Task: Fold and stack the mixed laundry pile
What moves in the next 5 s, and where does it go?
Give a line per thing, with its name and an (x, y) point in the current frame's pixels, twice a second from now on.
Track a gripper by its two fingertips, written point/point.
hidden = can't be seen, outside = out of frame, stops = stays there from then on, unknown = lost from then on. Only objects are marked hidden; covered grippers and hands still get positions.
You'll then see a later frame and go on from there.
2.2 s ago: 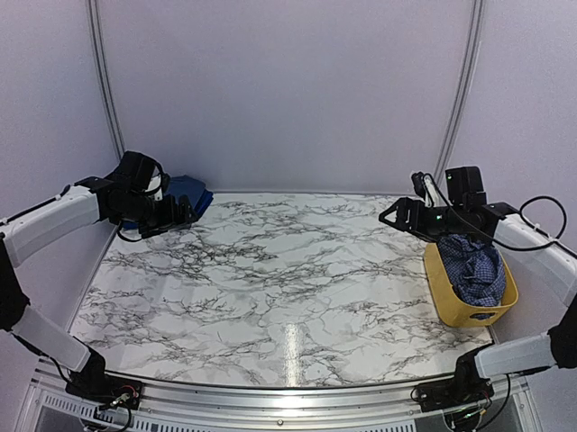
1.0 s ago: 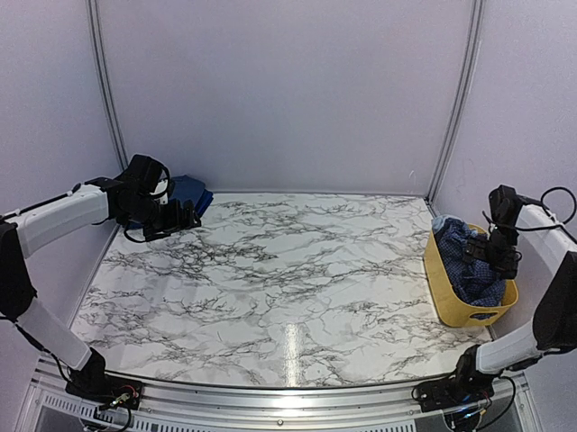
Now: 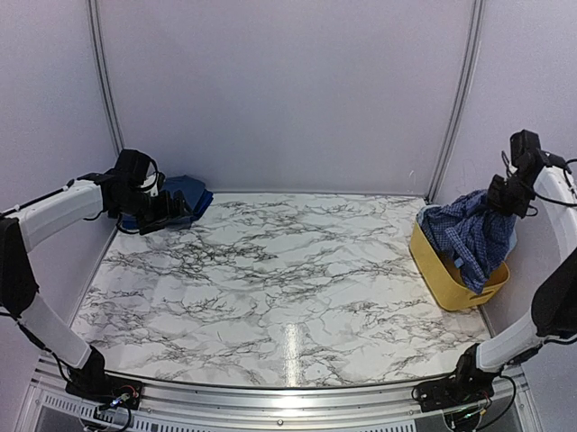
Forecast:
dark blue checked shirt: (472, 234) (472, 174) (462, 197) (454, 265) (455, 258) (458, 240) (440, 156) (344, 135) (253, 231) (253, 289) (253, 289)
light blue garment: (465, 234) (456, 201) (437, 204) (438, 234) (440, 235) (444, 238) stops
robot's left gripper: (164, 225)/(192, 213) (165, 213)/(191, 200) (162, 212)/(188, 198) (162, 212)/(189, 198) (162, 215)/(189, 200) (162, 214)/(189, 200) (162, 209)/(189, 194) (161, 204)/(187, 188) (144, 200)/(171, 183) (151, 229)/(179, 216) (157, 267)/(186, 257)
robot's right gripper: (495, 208)/(496, 209) (501, 111)/(502, 112) (505, 163)/(506, 164) (470, 212)/(496, 227) (452, 256)/(475, 267) (470, 216)/(470, 216) (473, 78)/(473, 78) (342, 17)/(342, 17) (379, 125)/(392, 139) (327, 206)/(344, 208) (272, 285)/(290, 272)

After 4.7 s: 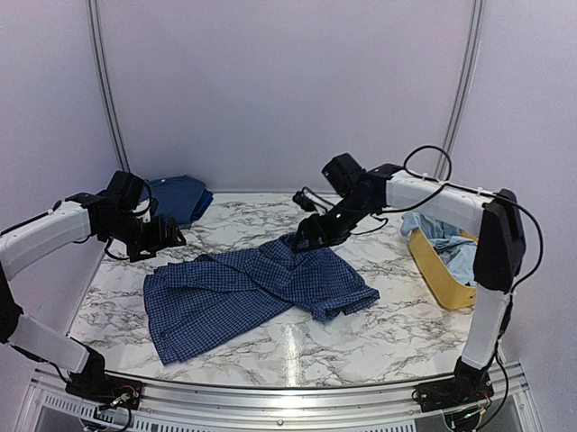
dark blue checked shirt: (253, 289) (253, 289) (253, 289) (253, 261) (255, 261) (257, 269) (264, 279) (267, 283) (271, 285) (276, 288) (279, 288)
robot's left gripper: (155, 253)/(184, 242) (162, 273)/(188, 264) (177, 267)/(179, 267) (172, 204)/(172, 204) (173, 184)/(173, 184) (270, 219)/(271, 219) (183, 253)/(212, 249) (166, 291)/(186, 288) (148, 274)/(161, 270) (163, 249)/(184, 244) (180, 284)/(203, 283)
robot's right gripper: (294, 251)/(311, 247) (267, 274)/(285, 260) (279, 274)/(280, 274) (327, 190)/(327, 190) (339, 208)/(339, 208) (350, 216)/(351, 216) (351, 235)/(362, 237) (291, 270)/(307, 265) (339, 315)/(352, 311) (330, 246)/(344, 245) (316, 269)/(330, 269)

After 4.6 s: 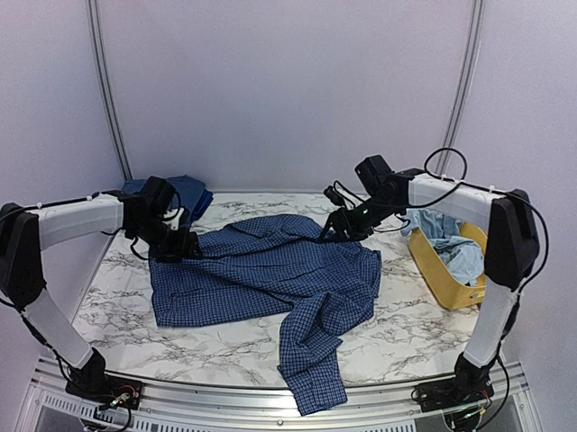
dark blue checked shirt: (277, 288) (280, 288) (282, 288) (285, 288) (285, 288) (285, 288) (285, 288) (283, 237) (285, 186) (282, 191) (268, 174)
robot's left gripper: (181, 260)/(201, 257) (182, 290)/(203, 290) (186, 313)/(186, 313) (171, 299)/(196, 304) (181, 295)/(202, 301) (197, 306)/(197, 306) (198, 304)/(198, 304) (194, 291)/(194, 291) (173, 149)/(173, 149) (135, 80)/(135, 80) (188, 91)/(188, 91)
robot's right gripper: (320, 241)/(334, 241) (316, 269)/(331, 270) (328, 263)/(342, 266) (334, 256)/(349, 259) (355, 275)/(373, 278) (337, 334)/(355, 328) (306, 324)/(331, 325) (326, 287)/(326, 287) (398, 98)/(398, 98) (416, 38)/(416, 38) (375, 81)/(375, 81)

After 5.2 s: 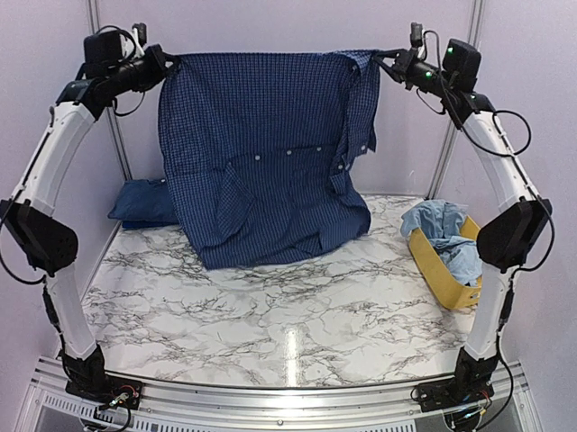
dark blue checked shirt: (263, 155) (277, 208) (288, 252) (288, 254) (286, 264) (285, 267) (286, 267) (286, 267) (286, 267) (284, 256) (283, 244)
robot's left gripper: (177, 60)/(177, 60) (154, 165)/(161, 161) (150, 200)/(178, 190) (197, 265)/(220, 266) (163, 287)/(194, 283) (156, 314)/(182, 301) (171, 304)/(187, 293) (158, 329)/(168, 320) (169, 310)/(175, 304) (174, 230)/(174, 230) (158, 267)/(158, 267)
robot's right gripper: (374, 55)/(374, 55) (391, 150)/(396, 153) (359, 196)/(376, 202) (331, 271)/(345, 273) (353, 300)/(368, 303) (373, 317)/(390, 323) (369, 321)/(386, 330) (369, 331)/(384, 338) (372, 338)/(379, 341) (374, 249)/(374, 249) (383, 259)/(383, 259)

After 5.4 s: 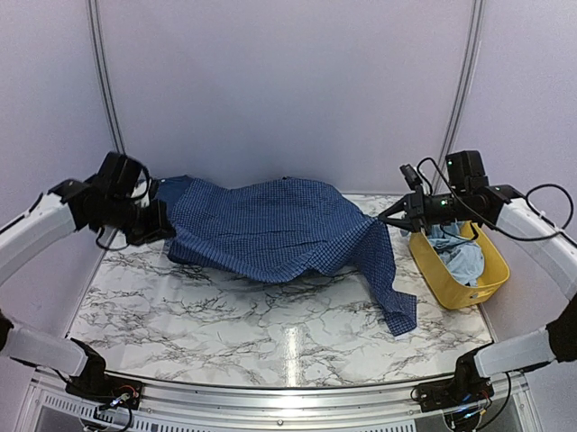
dark blue checked shirt: (285, 236) (282, 248) (279, 261) (280, 256) (281, 252) (280, 251) (280, 251) (280, 251) (280, 256) (279, 265) (279, 265)
robot's left gripper: (174, 233)/(174, 233) (154, 334)/(154, 334) (157, 293)/(157, 293) (161, 264)/(161, 264) (171, 261)/(171, 261) (171, 256)/(171, 256) (158, 256)/(180, 242) (202, 269)/(227, 263) (199, 288)/(219, 284) (174, 263)/(195, 254) (174, 267)/(199, 258)
robot's right gripper: (380, 218)/(380, 218) (399, 330)/(399, 330) (386, 281)/(386, 281) (372, 233)/(372, 233) (361, 232)/(361, 232) (357, 222)/(357, 222) (367, 222)/(381, 237) (364, 260)/(378, 270) (364, 287)/(376, 294) (371, 272)/(388, 281) (383, 318)/(408, 323)

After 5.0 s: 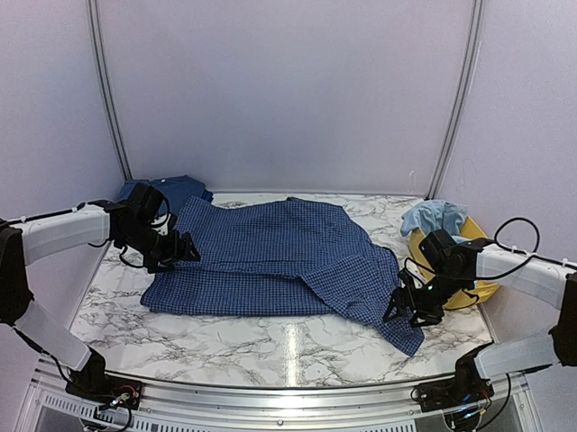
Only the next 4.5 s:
robot's left gripper: (174, 268)/(199, 258) (169, 264)/(196, 254) (171, 246)/(200, 239) (194, 240)/(220, 233) (218, 244)/(242, 233) (234, 257)/(257, 247) (231, 253)/(255, 243) (225, 255)/(251, 247) (225, 247)/(252, 241) (226, 267)/(251, 254)
robot's right gripper: (384, 320)/(408, 324) (365, 219)/(365, 219) (326, 175)/(326, 175) (319, 178)/(319, 178) (320, 235)/(320, 235) (341, 229)/(350, 248) (344, 269)/(361, 276) (332, 259)/(334, 261) (309, 210)/(309, 210) (293, 277)/(293, 277)

